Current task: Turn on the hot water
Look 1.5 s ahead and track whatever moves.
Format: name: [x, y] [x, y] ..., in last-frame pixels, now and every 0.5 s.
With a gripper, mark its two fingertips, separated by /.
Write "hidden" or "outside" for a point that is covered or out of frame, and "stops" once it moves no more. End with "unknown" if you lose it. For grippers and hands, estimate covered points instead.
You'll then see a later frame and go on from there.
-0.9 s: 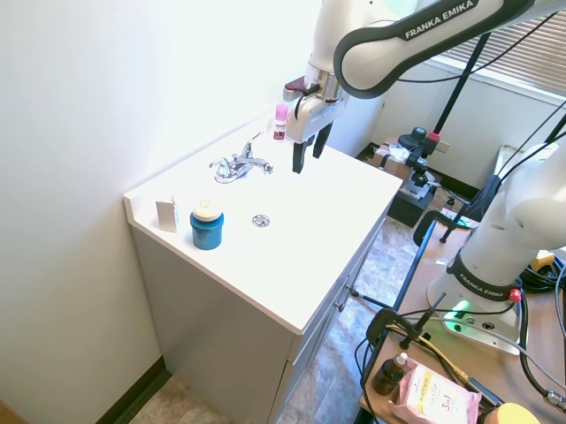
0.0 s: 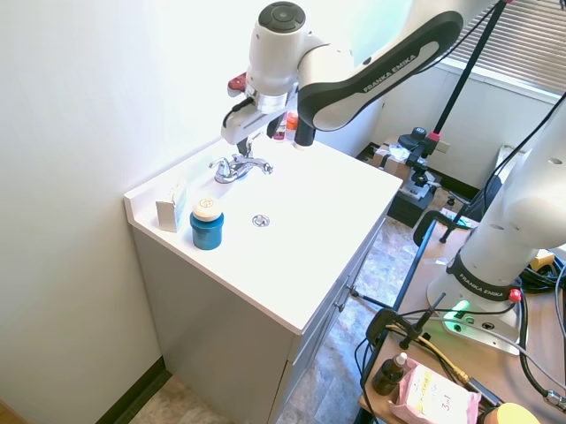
robot gripper: [244, 155]/[270, 137] [218, 155]/[244, 135] [216, 164]/[241, 144] [223, 170]/[248, 151]

